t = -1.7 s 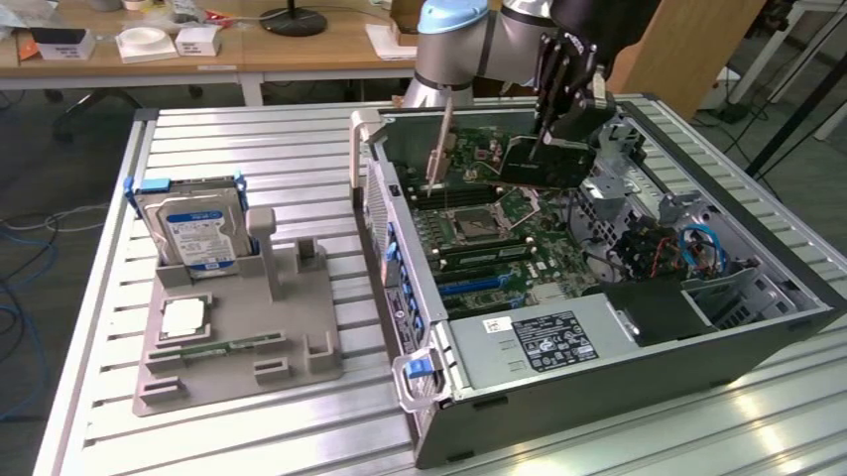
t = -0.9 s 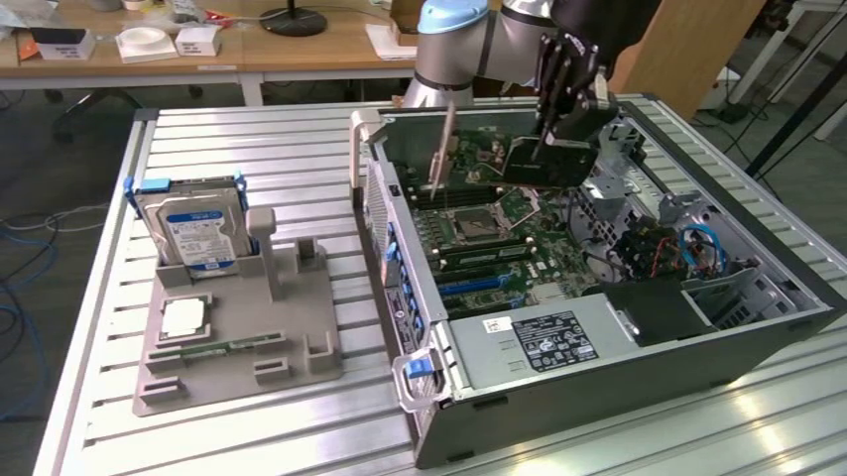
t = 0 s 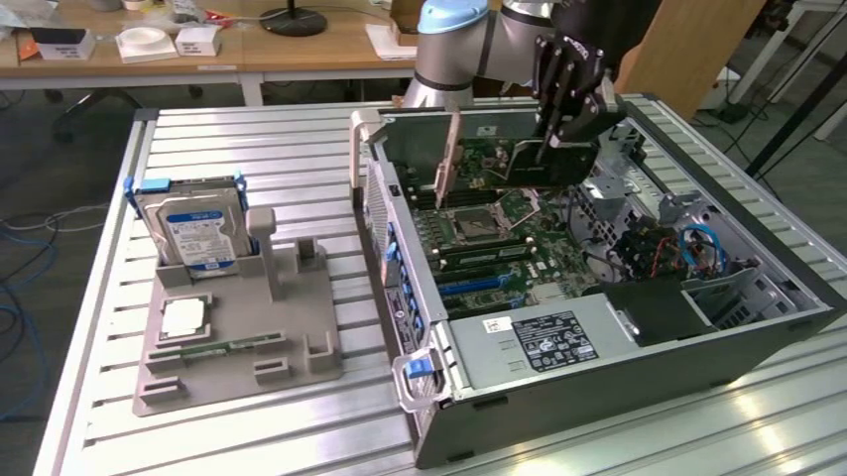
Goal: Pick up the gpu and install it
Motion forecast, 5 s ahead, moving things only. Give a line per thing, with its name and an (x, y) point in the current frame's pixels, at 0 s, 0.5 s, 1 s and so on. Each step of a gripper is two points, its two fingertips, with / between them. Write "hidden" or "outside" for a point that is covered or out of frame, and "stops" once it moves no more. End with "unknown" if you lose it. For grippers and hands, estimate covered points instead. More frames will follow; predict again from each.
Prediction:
green graphics card: (515, 163) (515, 163) (515, 164) (513, 165) (513, 166) (512, 169) (512, 169) (511, 171) (510, 174) (508, 179) (505, 184)
gripper: (538, 150)/(544, 160) (538, 150)/(545, 160) (538, 151)/(544, 161) (537, 153)/(543, 163) (536, 154)/(542, 165) (535, 155)/(541, 166) (535, 156)/(541, 166) (534, 157)/(540, 168) (533, 160)/(539, 170) (531, 165)/(537, 175) (529, 170)/(535, 181)

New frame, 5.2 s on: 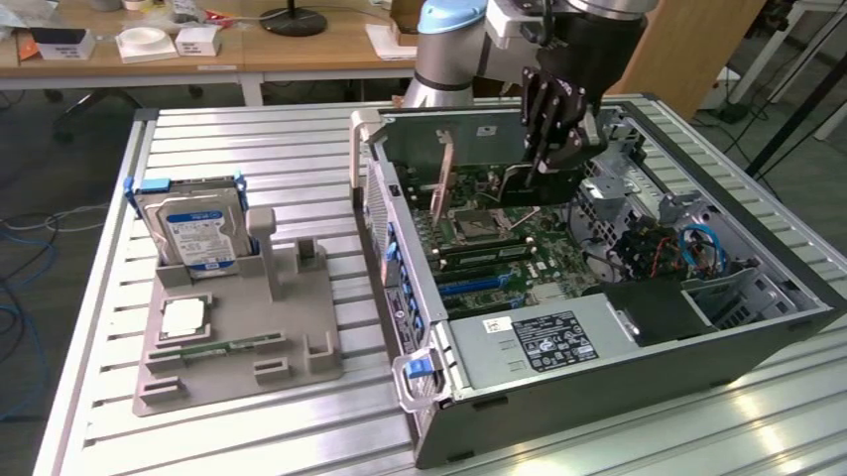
gripper: (528, 173)/(534, 183) (527, 177)/(533, 187) (526, 179)/(532, 189) (526, 180)/(531, 190) (526, 181)/(531, 191) (526, 182)/(531, 192) (526, 183)/(531, 193) (526, 184)/(532, 195) stops

